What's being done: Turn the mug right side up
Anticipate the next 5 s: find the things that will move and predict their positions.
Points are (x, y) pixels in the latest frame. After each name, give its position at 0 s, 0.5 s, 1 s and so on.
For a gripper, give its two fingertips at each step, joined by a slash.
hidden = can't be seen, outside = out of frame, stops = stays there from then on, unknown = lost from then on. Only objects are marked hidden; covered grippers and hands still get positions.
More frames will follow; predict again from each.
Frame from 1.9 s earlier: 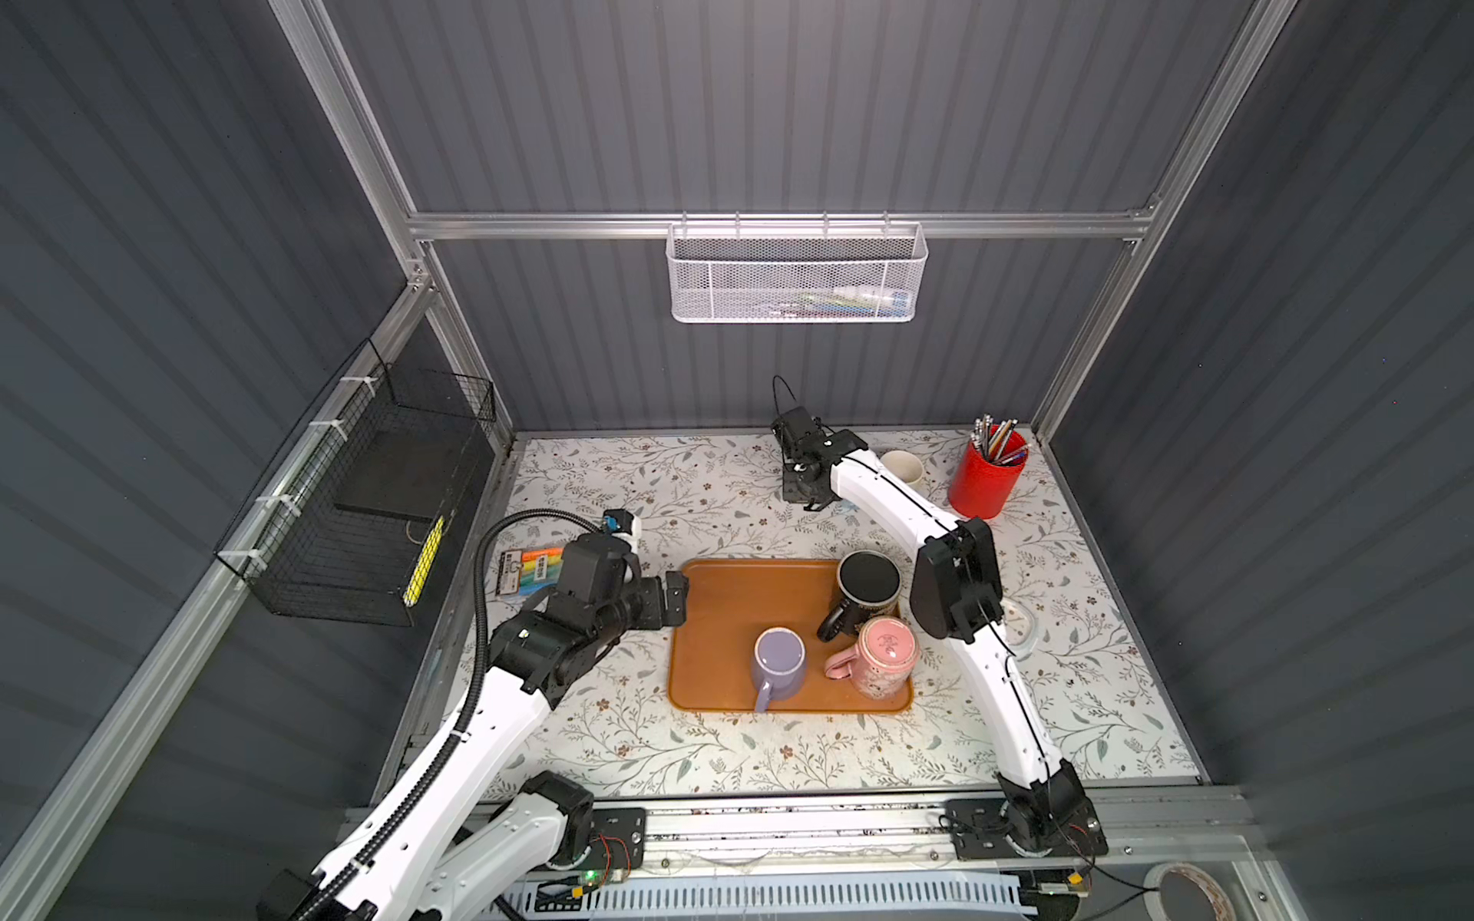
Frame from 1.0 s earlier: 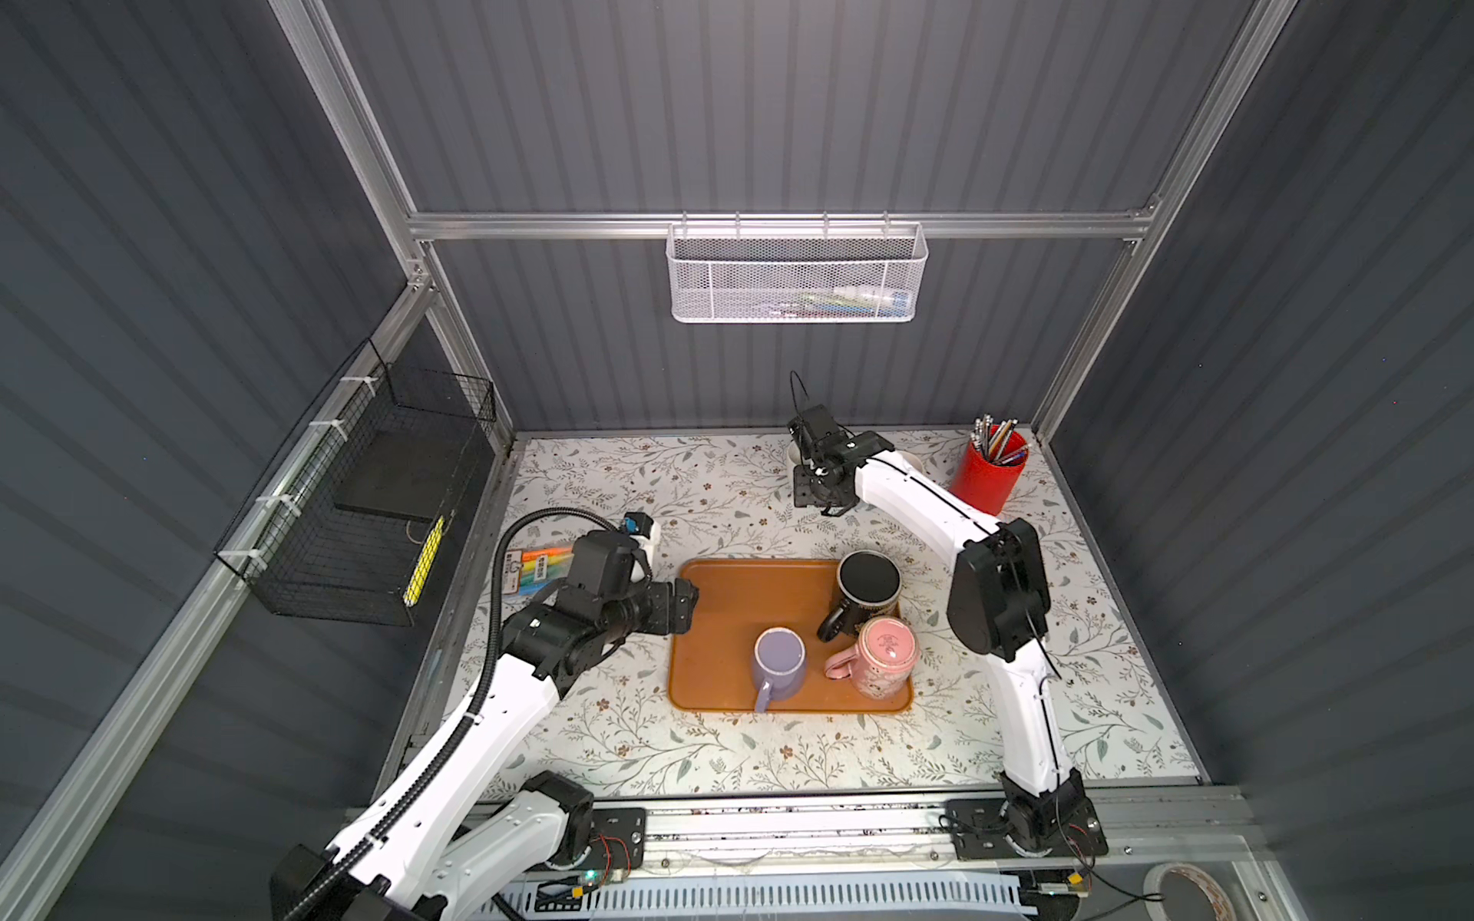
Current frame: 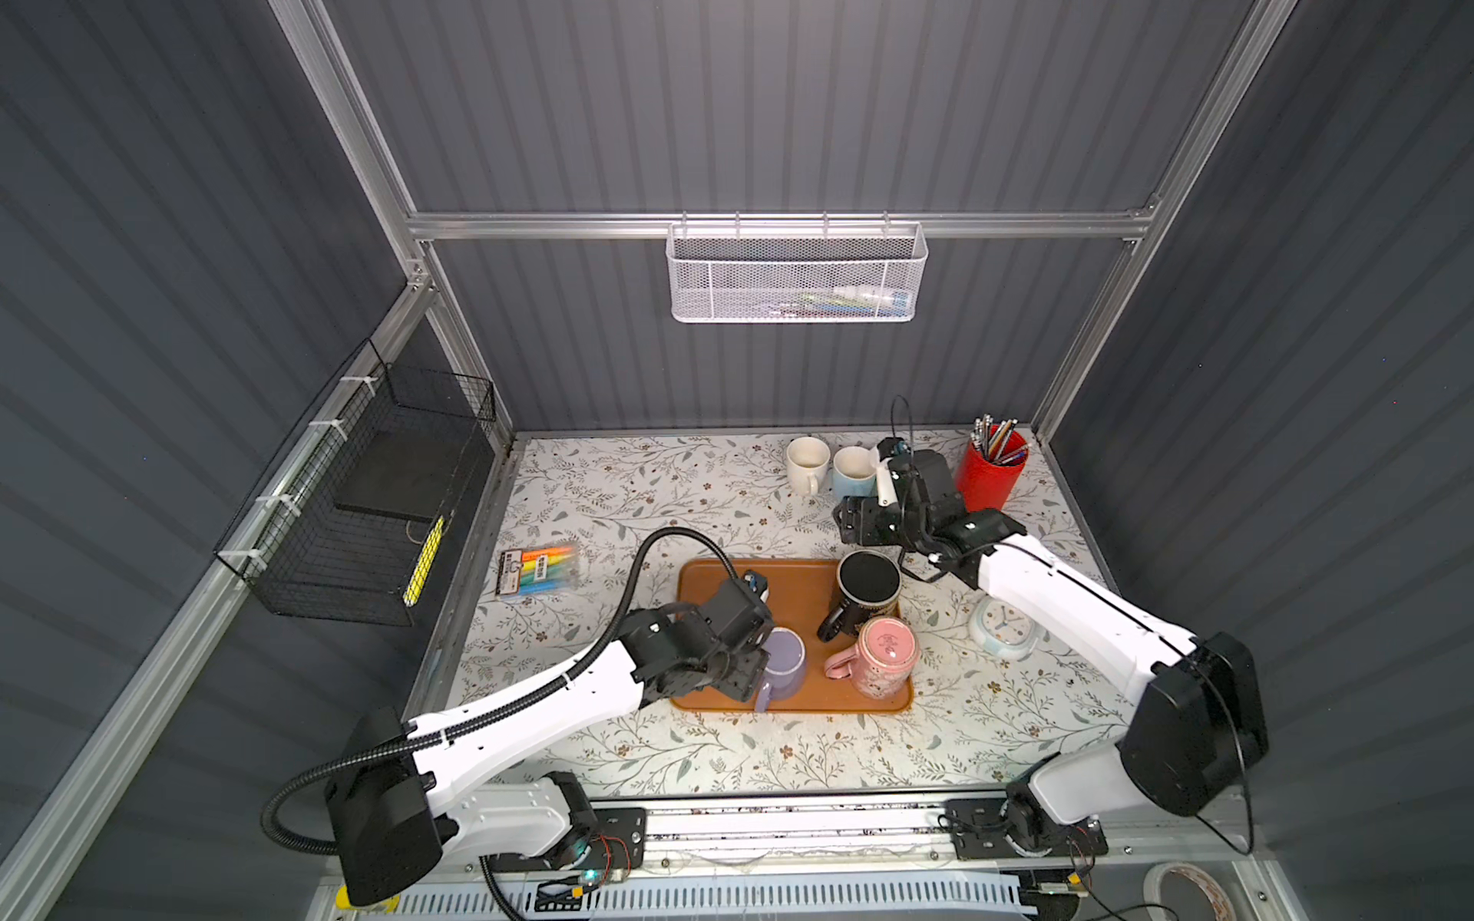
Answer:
purple mug: (778, 663) hidden hidden hidden hidden hidden (755, 585) (743, 555) (737, 503) (750, 476) (760, 456)
robot's left gripper: (720, 645)/(759, 668) (737, 666)/(773, 690) (749, 674)/(775, 691) (760, 677)/(778, 688) (766, 679)/(773, 684) (759, 672)/(766, 677) (731, 622)/(739, 625) (718, 583)/(727, 584) (725, 535)/(733, 535) (742, 511)/(748, 511) (753, 494)/(758, 494)
robot's right gripper: (835, 513)/(881, 512) (865, 525)/(911, 529) (878, 532)/(925, 539) (882, 534)/(929, 542) (883, 534)/(929, 542) (881, 535)/(928, 542) (877, 534)/(920, 538) (862, 540)/(896, 537) (846, 547)/(865, 539) (810, 554)/(820, 543) (798, 529)/(800, 513)

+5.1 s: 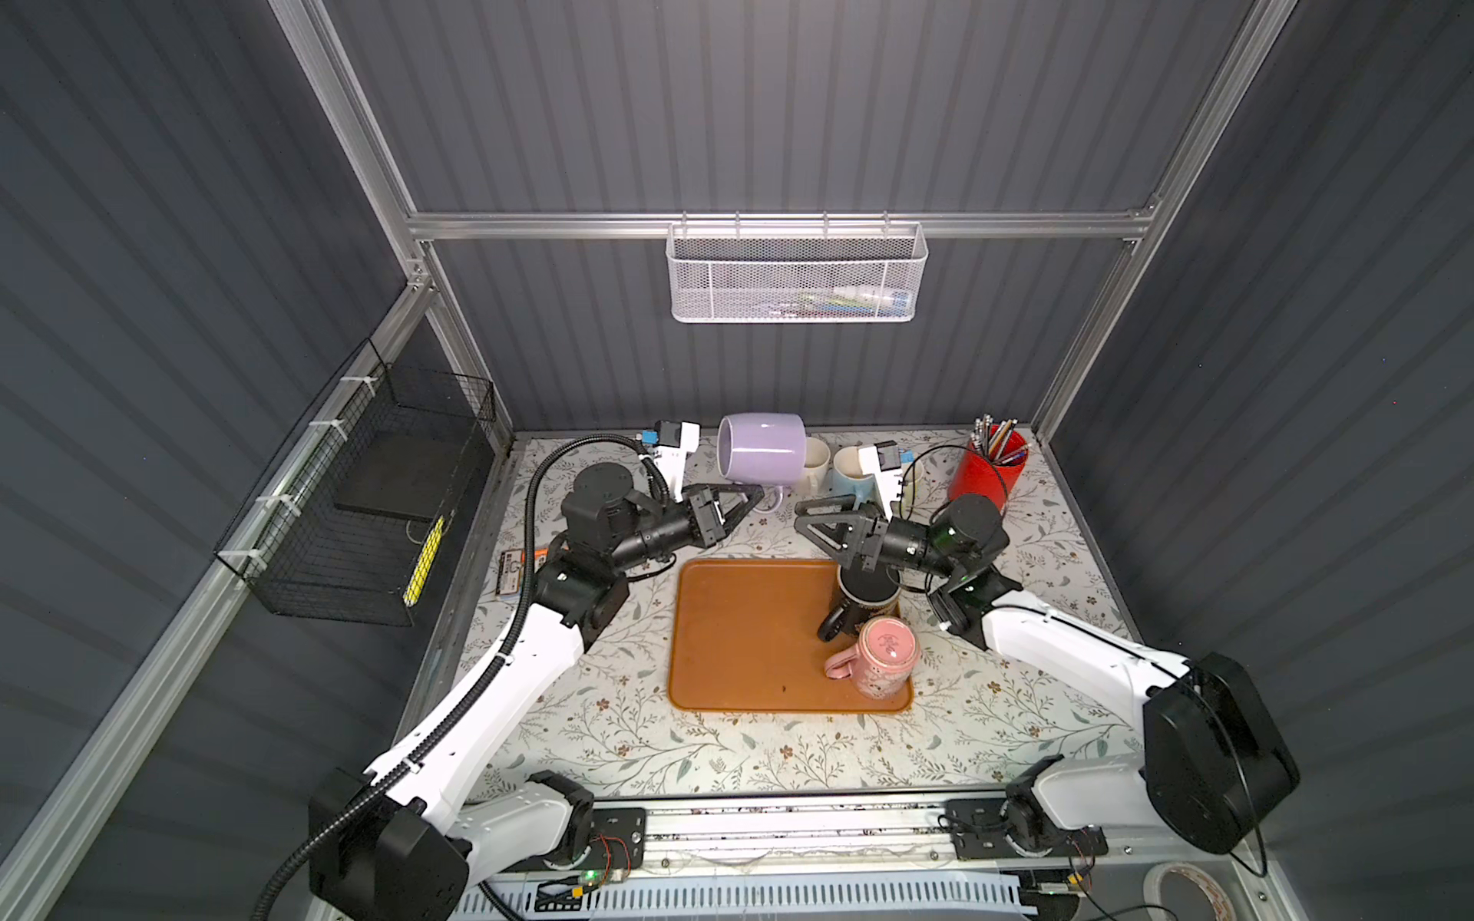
robot's left gripper: (756, 490)/(760, 490) (762, 485)/(766, 485) (763, 481)/(766, 481) (763, 480)/(767, 480) (763, 481)/(766, 481) (753, 486)/(767, 488) (720, 498)/(756, 508) (657, 508)/(712, 518) (612, 536)/(677, 540) (600, 557)/(666, 560) (607, 573)/(671, 577)
robot's right gripper: (795, 523)/(795, 509) (783, 501)/(780, 490) (774, 484)/(770, 478) (771, 481)/(768, 477) (769, 480)/(768, 478) (769, 478)/(768, 476) (775, 484)/(776, 483) (762, 477)/(768, 477) (749, 485)/(758, 485) stops

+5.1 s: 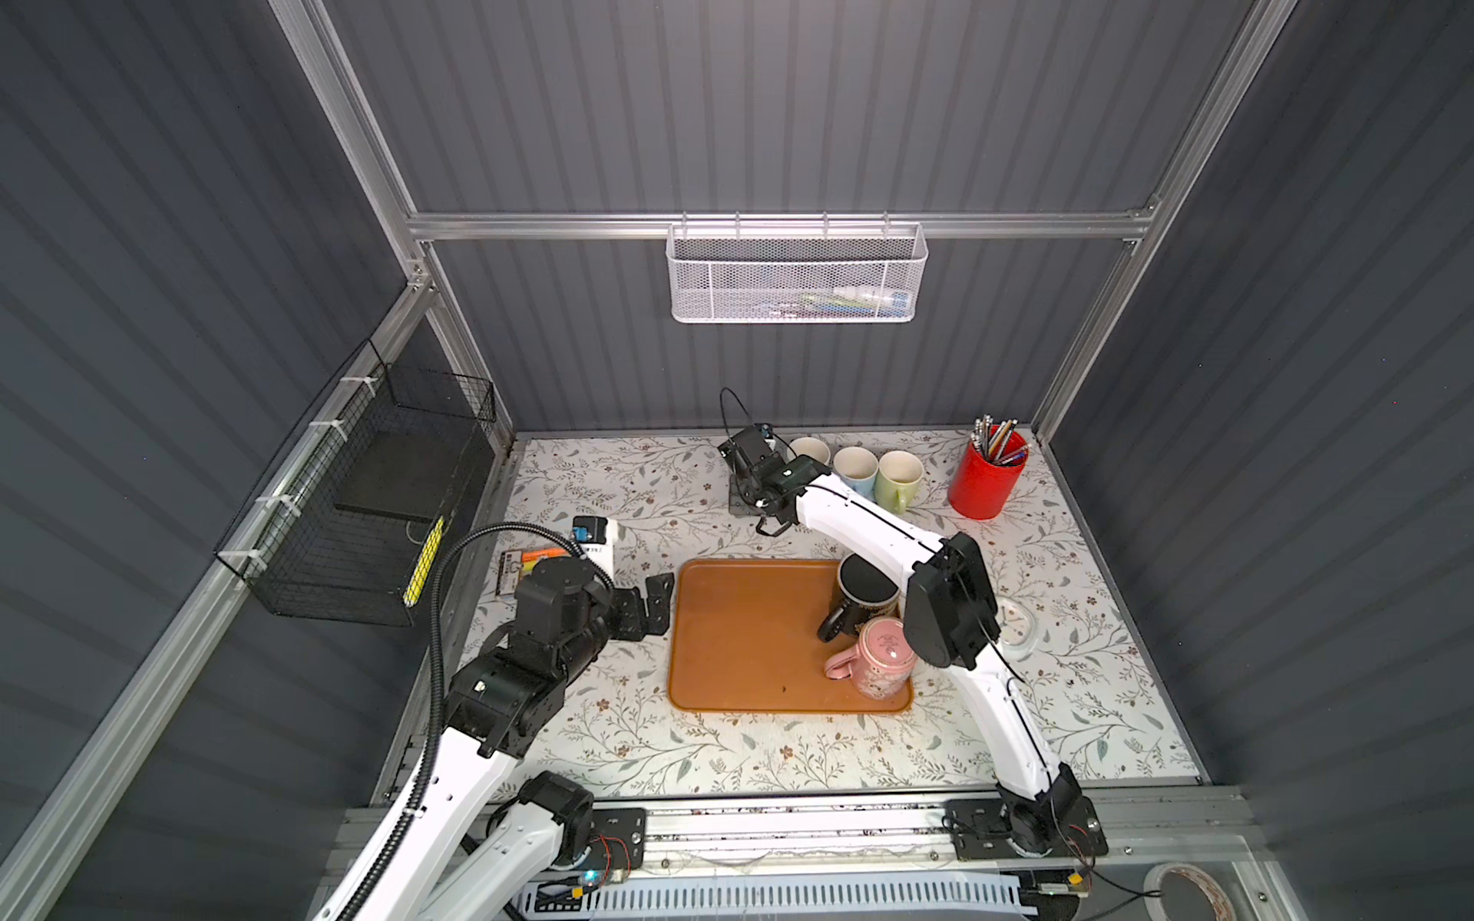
robot's left gripper: (608, 575)/(672, 578) (612, 577)/(675, 580) (614, 577)/(676, 581) (614, 577)/(677, 581) (614, 577)/(677, 581) (624, 581)/(685, 587) (637, 572)/(697, 578) (684, 577)/(743, 590) stops
robot's right gripper: (747, 493)/(756, 494) (758, 490)/(767, 491) (757, 488)/(765, 489) (757, 491)/(765, 491) (746, 488)/(767, 489) (743, 471)/(776, 471) (781, 489)/(828, 484) (851, 537)/(904, 537) (874, 574)/(922, 586) (854, 572)/(896, 588) (868, 572)/(910, 589)

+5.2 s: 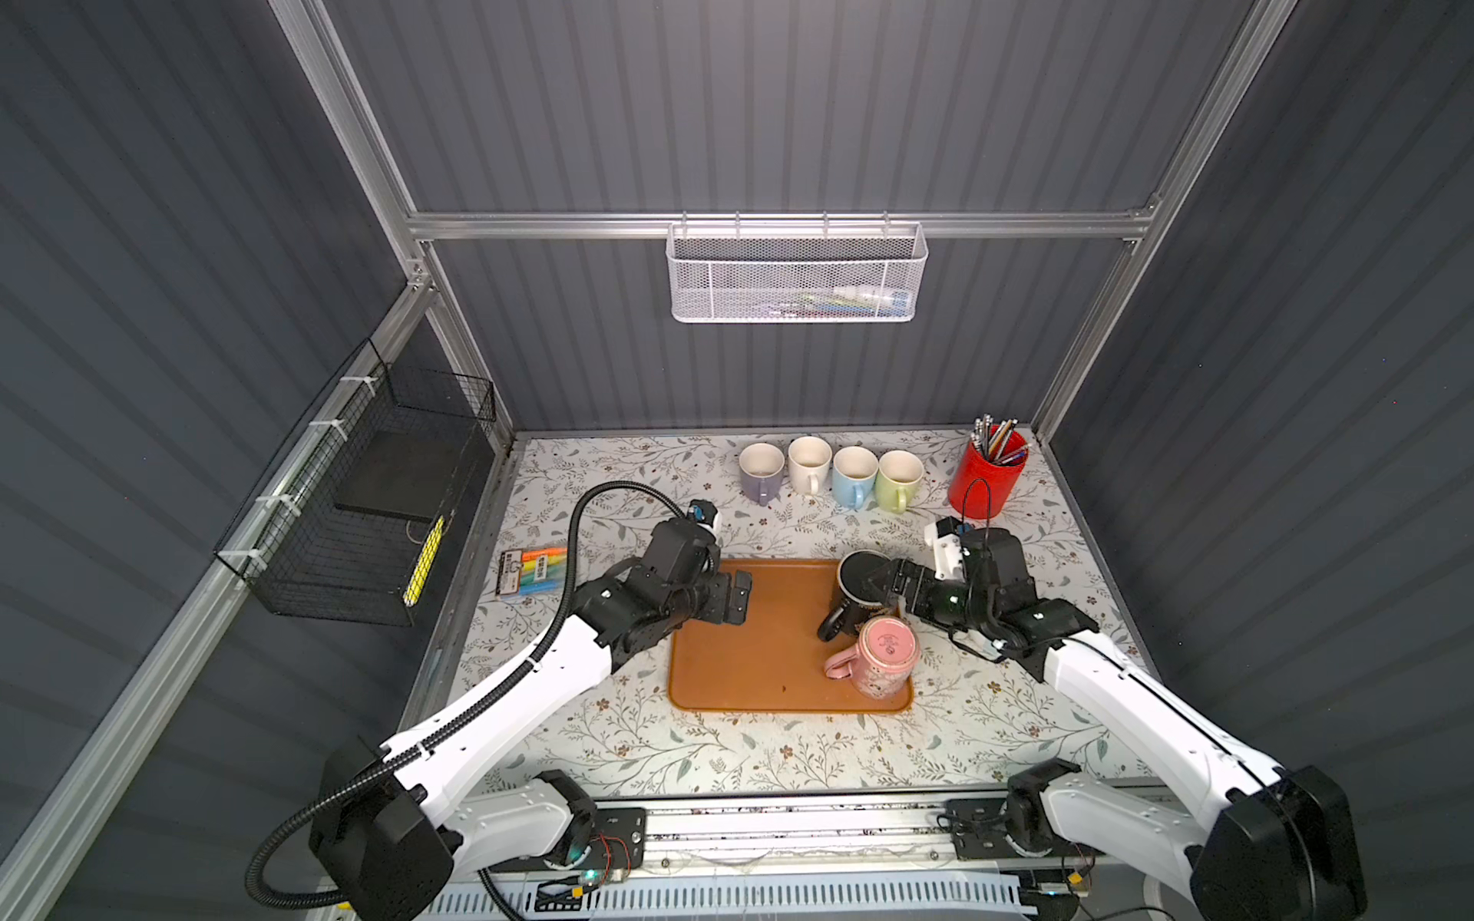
black skull mug with red interior: (864, 592) (859, 589) (839, 577) (808, 575) (785, 577) stops
robot's left gripper: (691, 572)/(750, 586) (688, 571)/(748, 584) (685, 575)/(744, 588) (681, 577)/(741, 590) (698, 605)/(729, 612) (734, 621)/(748, 625) (768, 625)/(780, 630) (713, 601)/(750, 609) (676, 614)/(728, 622) (662, 616)/(716, 623) (657, 621)/(711, 628)
robot's right gripper: (865, 580)/(906, 598) (852, 585)/(891, 606) (837, 563)/(874, 583) (806, 550)/(842, 567) (781, 546)/(817, 557) (819, 535)/(863, 541) (846, 554)/(893, 558) (817, 577)/(861, 573) (783, 599)/(824, 592) (771, 604)/(807, 598) (768, 599)/(800, 594)

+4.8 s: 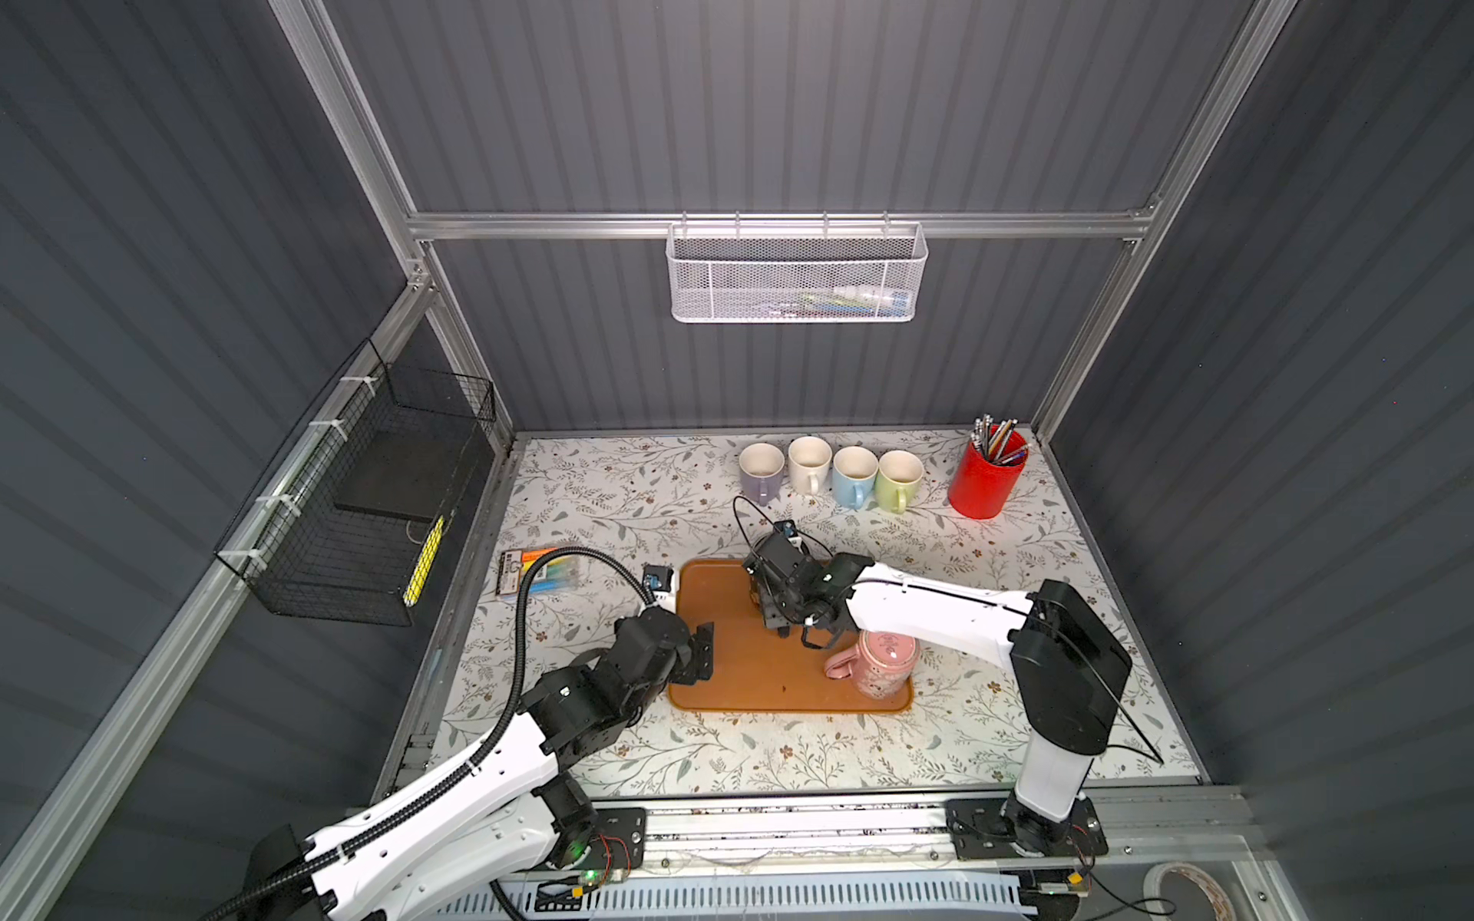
black skull mug with red interior: (783, 578) (778, 578) (778, 578) (779, 577) (782, 572) (788, 559) (804, 541) (808, 523) (795, 500) stops
robot's left gripper: (658, 621)/(712, 628) (656, 624)/(710, 631) (656, 625)/(710, 632) (656, 625)/(711, 632) (655, 625)/(710, 630) (663, 622)/(717, 627) (695, 621)/(744, 627) (738, 608)/(772, 613) (761, 589)/(785, 601) (766, 560)/(781, 571) (773, 546)/(783, 554)
robot's right gripper: (768, 599)/(802, 594) (770, 602)/(797, 597) (779, 605)/(796, 601) (784, 605)/(795, 603) (788, 605)/(798, 602) (794, 596)/(804, 594) (812, 578)/(821, 577) (815, 560)/(822, 559) (802, 539)/(806, 540) stops

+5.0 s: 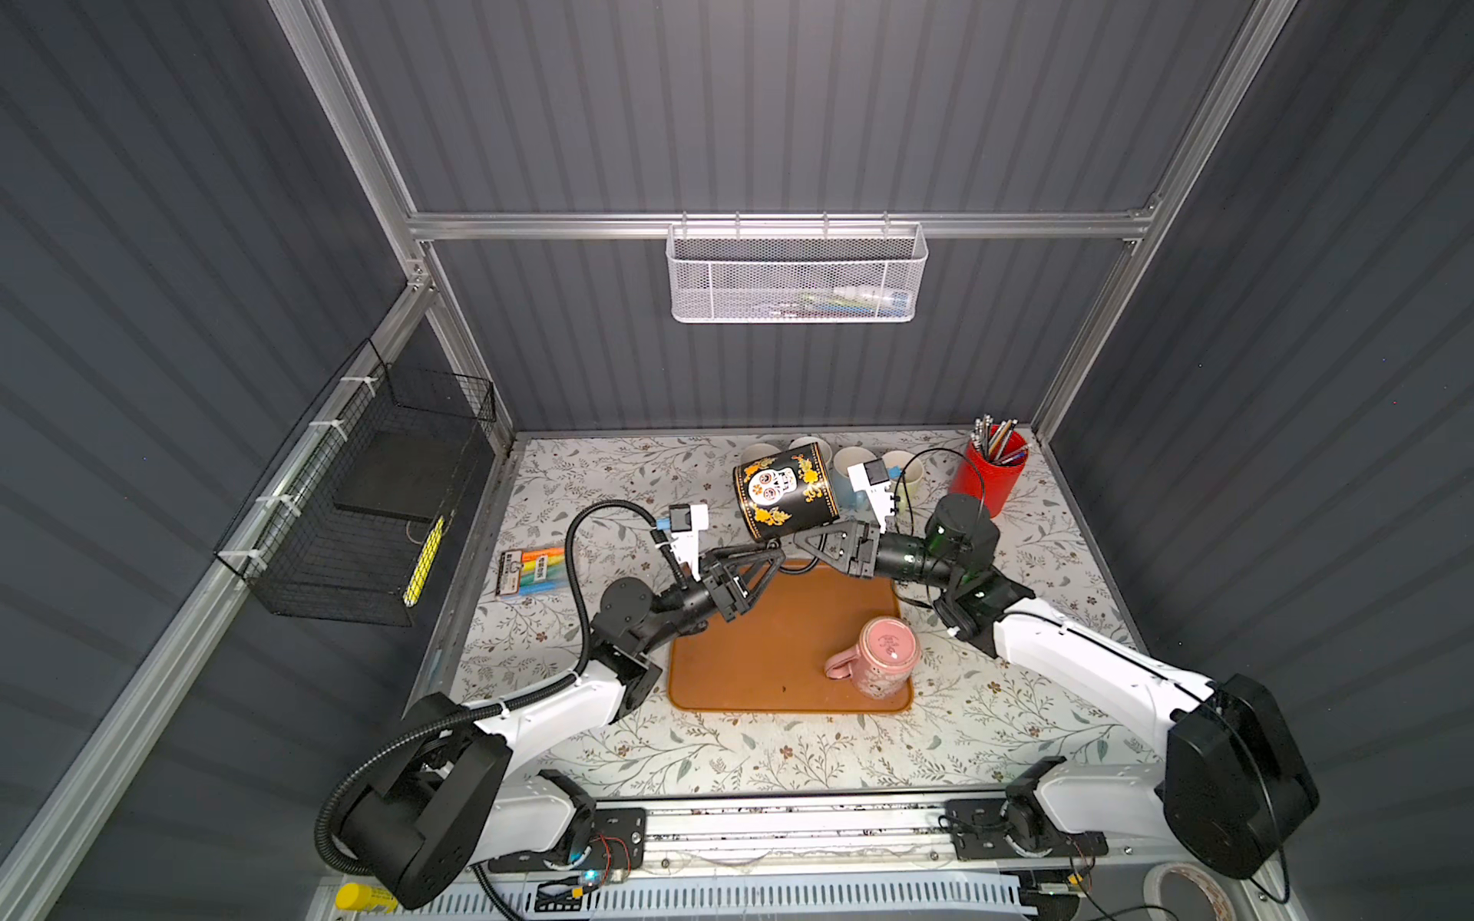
black skull mug with red interior: (785, 495) (785, 493) (785, 492) (785, 491) (785, 492) (774, 504) (746, 513) (715, 534) (698, 519) (700, 511) (698, 491)
robot's left gripper: (773, 546)/(783, 554) (781, 544)/(787, 550) (787, 544)/(792, 548) (790, 544)/(792, 547) (788, 544)/(790, 546) (769, 551)/(772, 553) (740, 554)/(746, 555) (708, 581)/(716, 580) (692, 555)/(702, 555) (692, 546)/(702, 547) (685, 528)/(695, 528)
robot's right gripper: (795, 537)/(796, 537) (796, 537)/(796, 537) (795, 539)/(795, 539) (794, 539)/(794, 537) (792, 538)/(792, 537) (784, 550)/(785, 547) (787, 555)/(790, 550) (794, 557)/(798, 553) (797, 561)/(804, 556) (812, 561)/(824, 555) (825, 574)/(838, 566)

